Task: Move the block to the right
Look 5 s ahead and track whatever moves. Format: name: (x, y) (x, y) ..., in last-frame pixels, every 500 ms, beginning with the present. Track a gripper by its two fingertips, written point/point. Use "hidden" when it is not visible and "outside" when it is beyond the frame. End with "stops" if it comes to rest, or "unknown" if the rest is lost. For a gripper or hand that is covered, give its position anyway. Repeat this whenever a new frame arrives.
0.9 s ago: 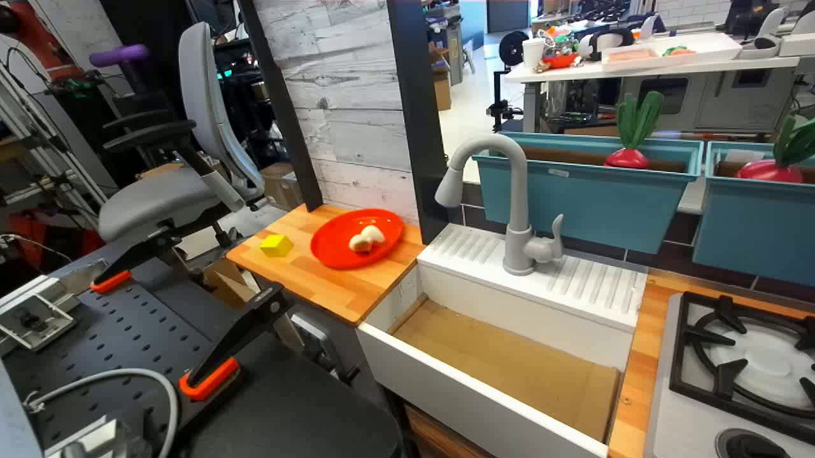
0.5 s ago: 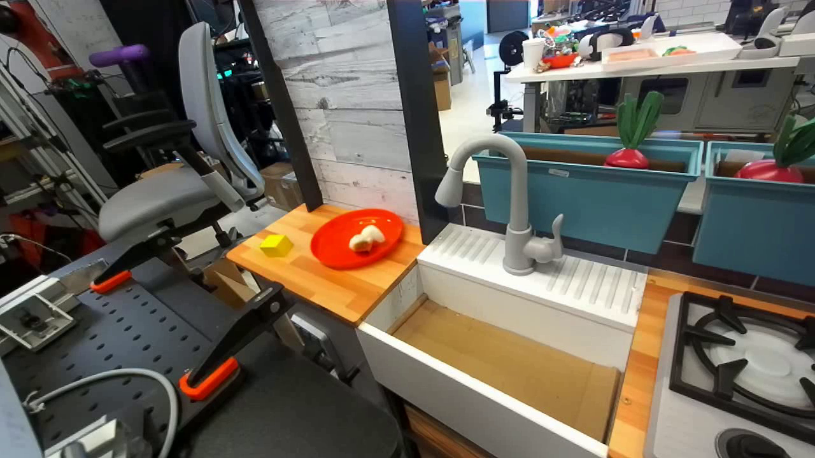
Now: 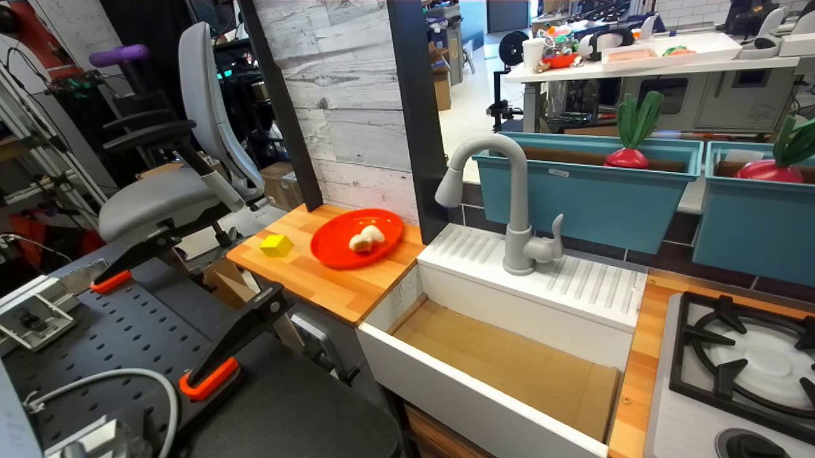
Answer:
yellow block: (276, 246) (276, 246) (276, 246) (276, 246) (276, 246) (276, 245) (276, 243) (275, 242) (287, 230) (305, 213) (331, 230)
robot gripper: outside outside (144, 92)/(183, 66) (182, 143)/(220, 131) (219, 194)/(257, 195) (241, 222)/(274, 227) (252, 233)/(277, 236) (263, 244)/(281, 245) (277, 238)/(295, 238) (294, 224)/(314, 224) (318, 242)/(341, 243)

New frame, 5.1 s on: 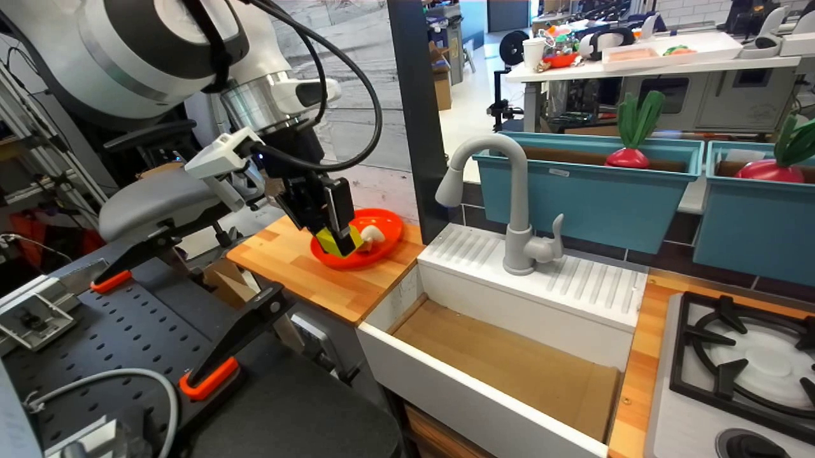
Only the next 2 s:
yellow block: (339, 239) (348, 270) (358, 278) (362, 280) (364, 289)
robot gripper: (326, 252)/(349, 253) (336, 283)/(358, 284) (345, 289)/(368, 291) (349, 291)/(372, 293) (346, 289)/(376, 288)

